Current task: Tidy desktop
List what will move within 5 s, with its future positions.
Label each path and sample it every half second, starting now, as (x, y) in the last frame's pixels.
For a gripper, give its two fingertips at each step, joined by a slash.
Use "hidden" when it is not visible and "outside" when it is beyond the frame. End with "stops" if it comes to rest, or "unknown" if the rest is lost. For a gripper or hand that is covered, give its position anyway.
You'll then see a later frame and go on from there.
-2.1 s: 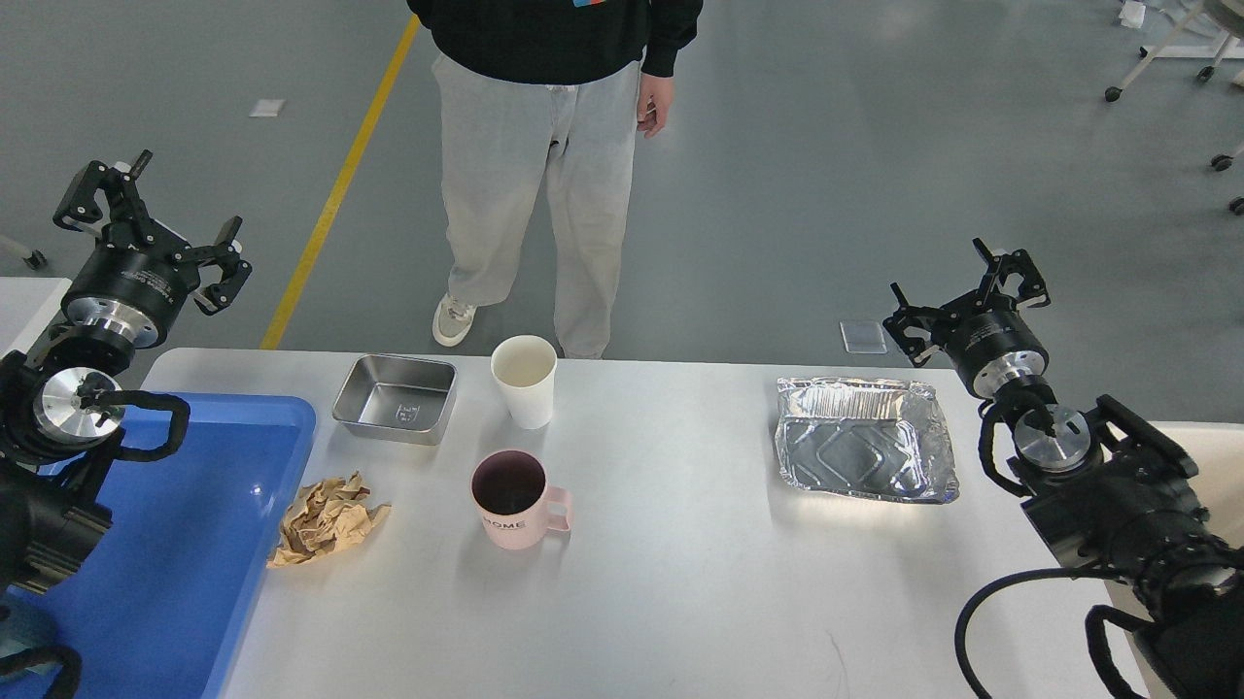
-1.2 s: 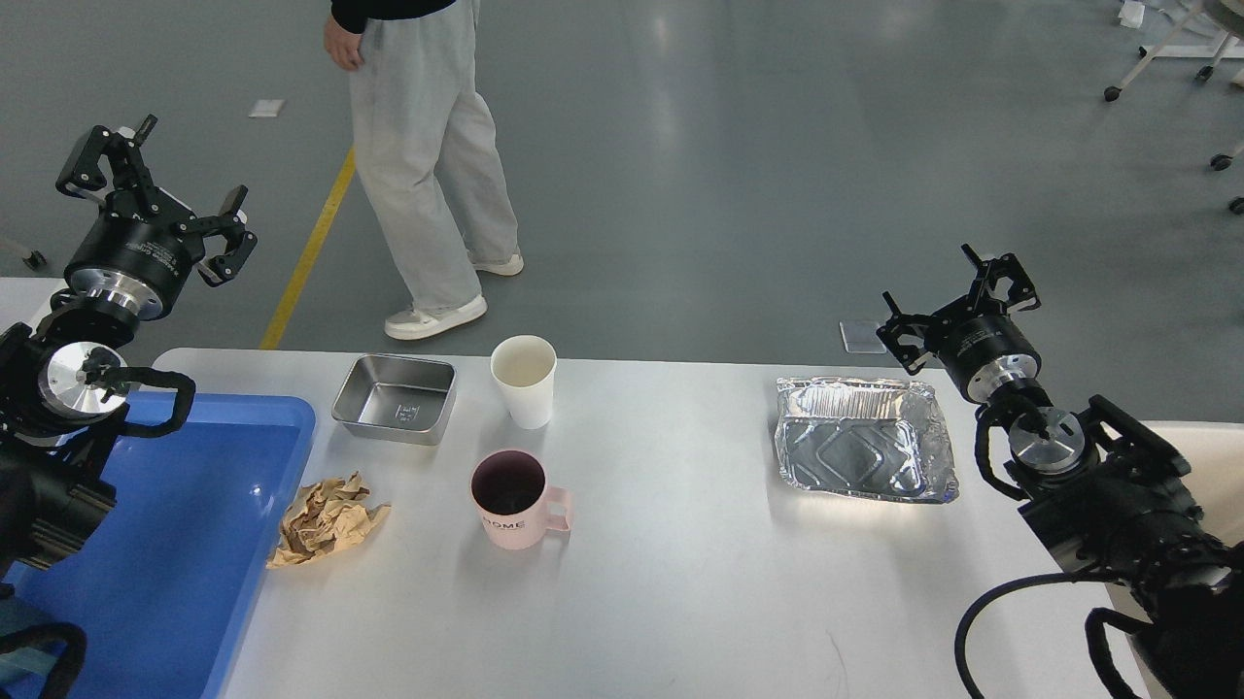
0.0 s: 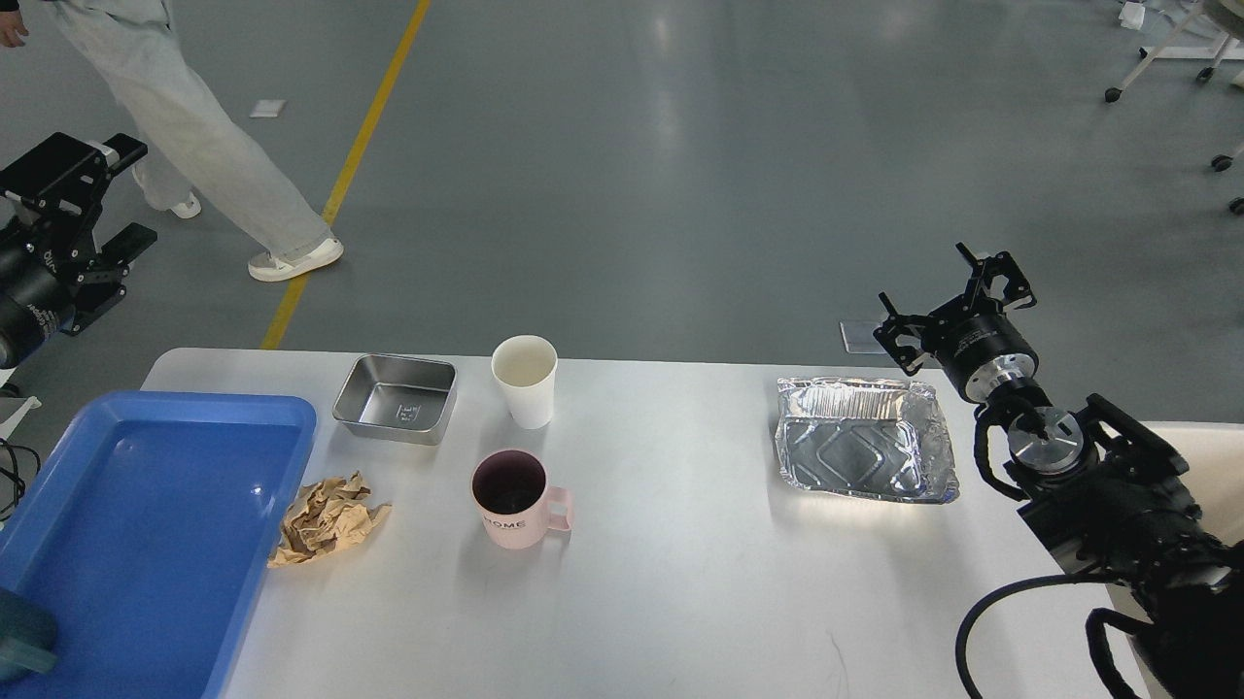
pink mug: (515, 499) (515, 499) (515, 499) (515, 499) (515, 499) (515, 499) (515, 499) (515, 499) (516, 500) (486, 467) (379, 359)
robot's left gripper: (130, 126)/(148, 209) (130, 279)/(82, 339) outside (120, 337)/(50, 383) (273, 386)/(215, 428) (440, 449)/(383, 475) (465, 470)/(417, 483) (498, 467)/(462, 473) (468, 491)/(468, 491) (472, 481)/(472, 481) (345, 350)/(345, 350)
robot's right gripper: (953, 244)/(884, 289) (951, 245)/(882, 290) (945, 248)/(876, 294) (945, 247)/(876, 292) (939, 253)/(873, 300) (939, 263)/(873, 310) (942, 272)/(877, 319) stops

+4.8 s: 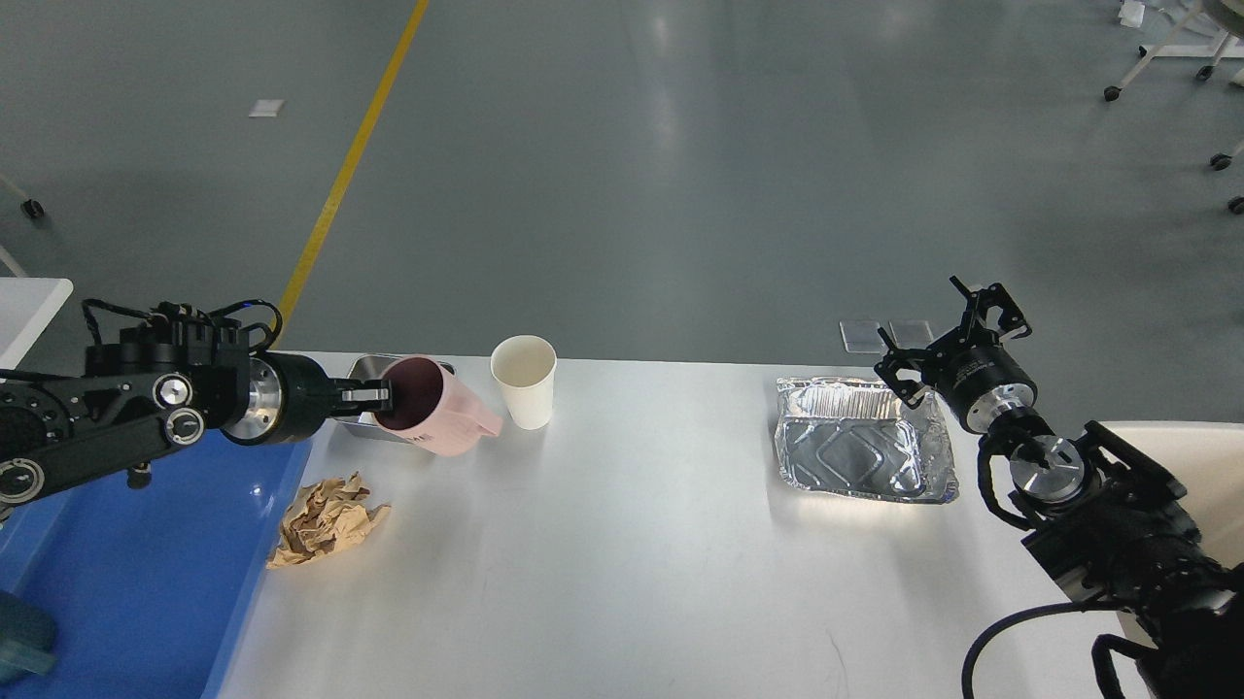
pink mug: (433, 406) (279, 272) (173, 210) (153, 280) (124, 451) (123, 555) (120, 614) (121, 630) stops
robot's left gripper: (400, 406)/(400, 406) (247, 269)/(247, 269) (122, 205)/(122, 205) (95, 261)/(95, 261) (69, 426)/(69, 426) (59, 554)/(59, 554) (54, 624)/(52, 625) (88, 616)/(37, 637) (132, 558)/(56, 591) (101, 374)/(34, 411) (62, 209)/outside

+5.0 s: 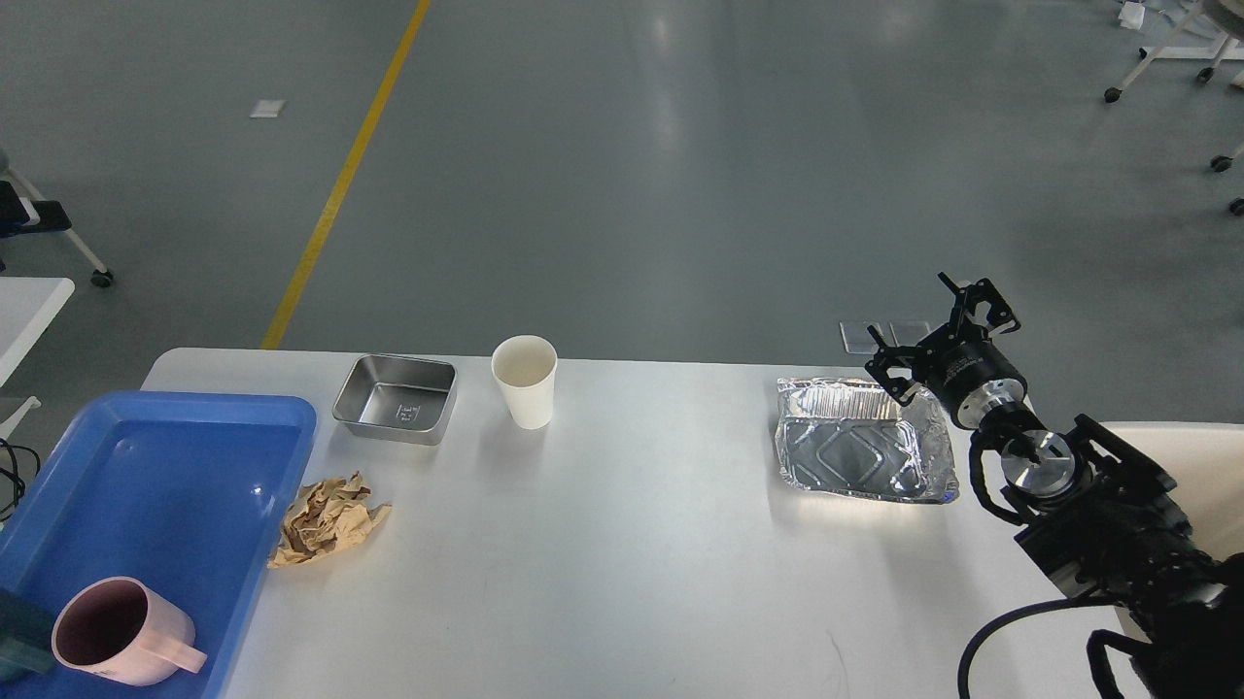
robot's left gripper: (62, 209)/outside (131, 237)/(75, 278) (285, 319)/(236, 357) (364, 378)/(321, 417) (368, 398)/(347, 450) (363, 393)/(346, 442) (384, 376)/(376, 406) (390, 381)/(381, 413) (385, 385)/(379, 416) (375, 399)/(370, 419) (368, 401)/(364, 420)

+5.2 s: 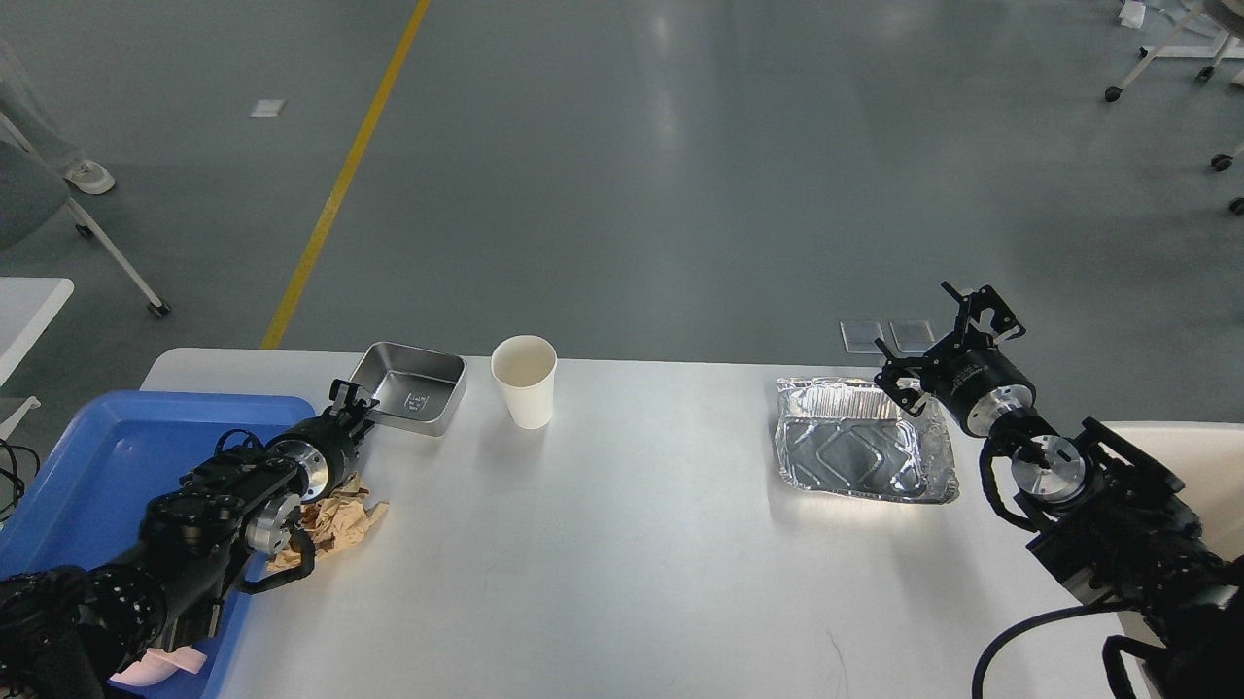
small steel tray: (408, 388) (408, 388) (416, 388) (420, 392) (381, 368) (280, 322) (91, 238) (2, 315) (25, 395) (112, 474) (143, 487)
robot's left gripper: (368, 403)/(365, 419) (371, 408)/(369, 418) (378, 416)/(377, 416) (382, 418)/(382, 418) (338, 390)/(338, 390) (233, 339)/(233, 339) (48, 247)/(48, 247) outside outside (49, 498)/(48, 499) (98, 456)/(71, 506)

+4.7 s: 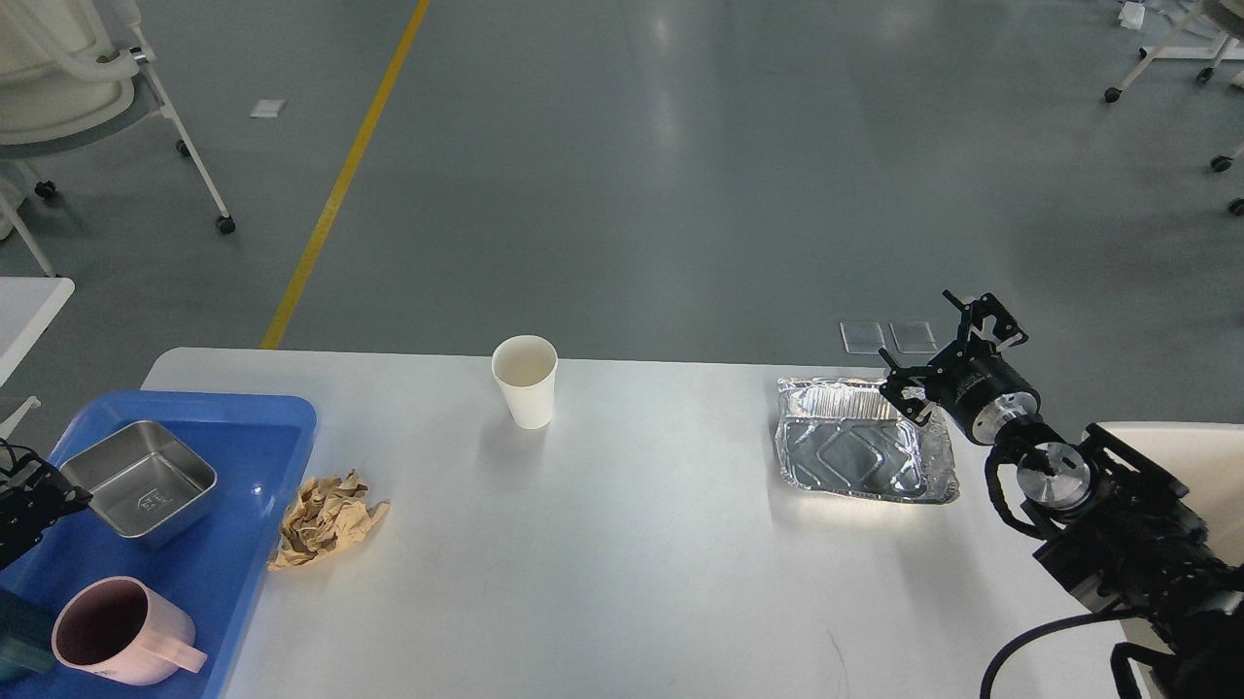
robot's left gripper: (76, 497)/(71, 505) (91, 435)/(64, 500) (47, 314)/(66, 387) (88, 182)/(132, 257) (151, 116)/(229, 180) (165, 187)/(254, 223) (153, 205)/(244, 238) (164, 217)/(252, 251) (163, 226)/(252, 260) (160, 243)/(247, 277) (153, 251)/(241, 284)
robot's right gripper: (940, 292)/(883, 344) (939, 290)/(881, 343) (939, 275)/(880, 328) (975, 245)/(909, 296) (1001, 228)/(936, 283) (985, 238)/(950, 308) (953, 278)/(982, 338) (1070, 317)/(1118, 369) (1166, 286)/(1217, 340) (974, 332)/(1033, 362) (907, 414)/(974, 418)

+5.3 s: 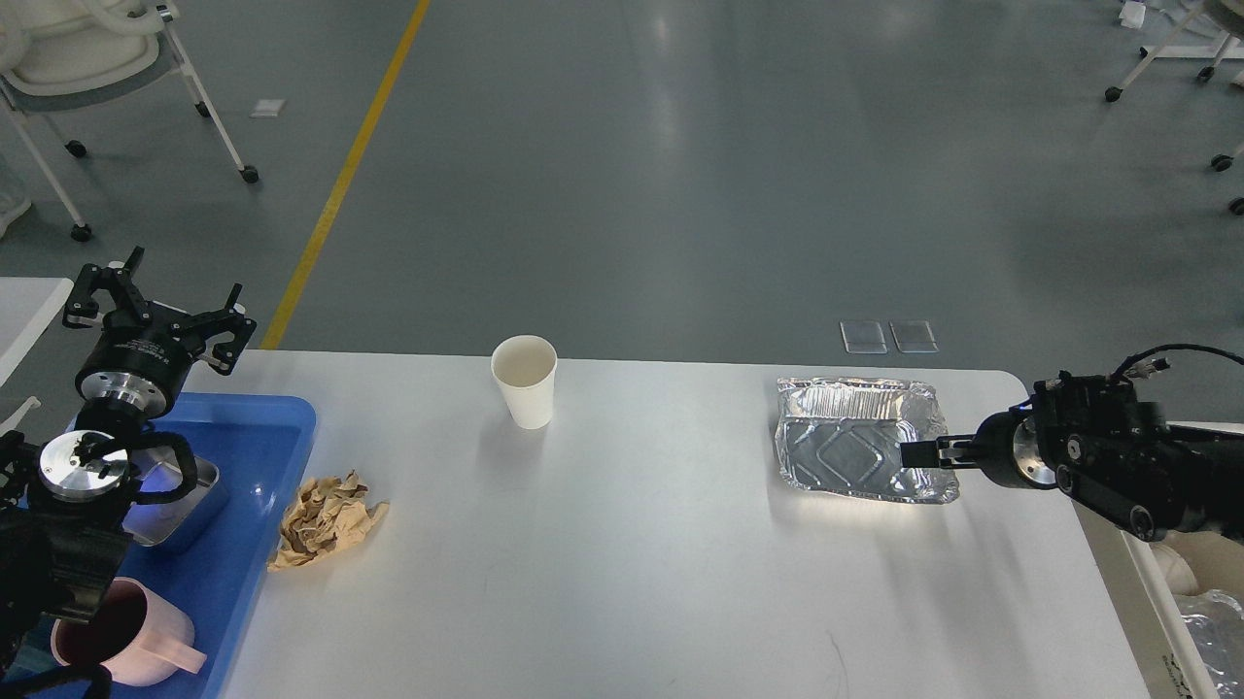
aluminium foil tray: (865, 441) (863, 441) (852, 439) (842, 444) (851, 441) (860, 433) (918, 374) (917, 344) (857, 380) (736, 379) (692, 384)
robot's left gripper: (152, 253)/(239, 286) (145, 255)/(233, 289) (148, 257)/(235, 290) (149, 256)/(237, 290) (145, 256)/(233, 291) (136, 259)/(224, 293) (107, 274)/(195, 312) (111, 303)/(188, 356) (101, 317)/(174, 374) (23, 328)/(87, 393) (26, 337)/(73, 409)
robot's right gripper: (898, 450)/(966, 446) (904, 448)/(955, 443) (893, 461)/(924, 458) (907, 463)/(907, 463) (917, 458)/(917, 458) (918, 456)/(918, 456) (990, 403)/(990, 403) (993, 373)/(993, 373) (941, 405)/(941, 405) (826, 403)/(826, 403) (769, 403)/(769, 403)

